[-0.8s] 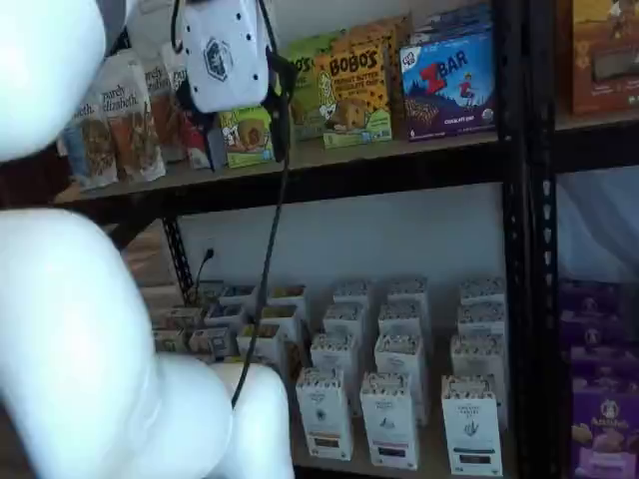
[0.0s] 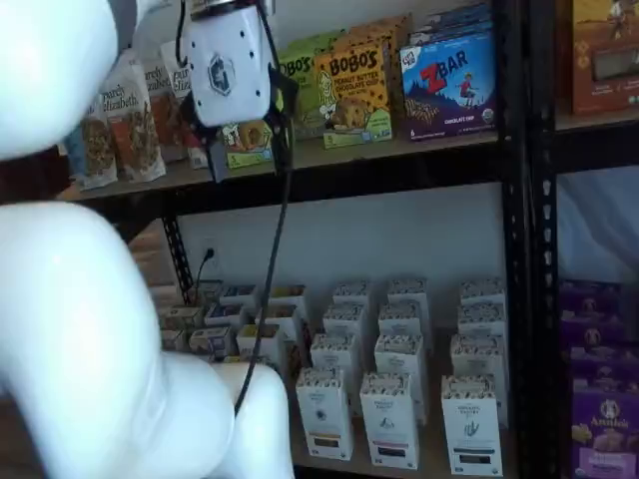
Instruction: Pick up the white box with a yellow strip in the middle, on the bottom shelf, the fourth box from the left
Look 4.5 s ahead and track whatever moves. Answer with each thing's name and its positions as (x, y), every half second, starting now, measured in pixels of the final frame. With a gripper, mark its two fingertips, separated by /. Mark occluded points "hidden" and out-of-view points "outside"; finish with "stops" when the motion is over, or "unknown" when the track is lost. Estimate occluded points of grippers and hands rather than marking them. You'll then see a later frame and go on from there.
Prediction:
gripper: (221, 168)/(278, 162) (234, 206)/(287, 200) (251, 237)/(301, 230) (261, 269)/(308, 264) (267, 303)/(311, 299) (270, 333)/(313, 332) (279, 353)/(320, 352) (283, 371)/(323, 371) (282, 381)/(320, 382) (279, 385)/(316, 386)

